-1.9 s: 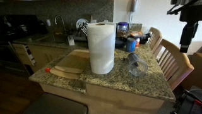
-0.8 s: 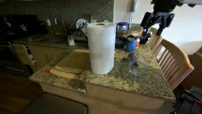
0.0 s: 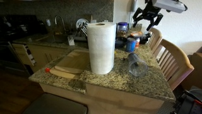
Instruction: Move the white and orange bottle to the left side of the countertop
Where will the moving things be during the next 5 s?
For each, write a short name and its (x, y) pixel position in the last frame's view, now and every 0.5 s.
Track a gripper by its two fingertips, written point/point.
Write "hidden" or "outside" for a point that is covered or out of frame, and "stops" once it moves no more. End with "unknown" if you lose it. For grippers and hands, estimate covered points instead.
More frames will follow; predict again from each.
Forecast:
gripper: (147, 30)/(134, 27) (153, 20)/(144, 15) (153, 19)/(145, 14) (150, 20)/(142, 15) (146, 24)/(138, 19) (143, 30)/(135, 26) (143, 33)/(134, 29) (144, 36)/(135, 34) (144, 36)/(134, 34) (143, 37)/(134, 35) (143, 41)/(134, 40)

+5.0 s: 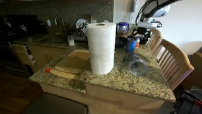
white and orange bottle: (137, 43) (137, 43) (138, 42) (138, 22) (139, 16) (143, 24) (146, 33) (151, 42) (145, 49) (137, 54) (140, 55)
gripper: (143, 41)/(134, 40) (142, 41)/(134, 40) (140, 42)/(135, 41) (141, 24)/(136, 21) (143, 13)/(137, 11) (143, 27)/(136, 27) (145, 33)/(139, 36) (153, 38)/(147, 40) (148, 46)/(142, 47) (139, 52)/(133, 52) (143, 53)/(137, 52)

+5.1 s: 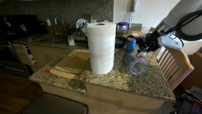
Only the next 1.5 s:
white and orange bottle: (141, 55) (145, 59) (150, 63) (154, 66)
gripper: (144, 53)/(138, 52) (158, 63)/(150, 63) (161, 57)/(146, 56) (159, 31)/(144, 25)

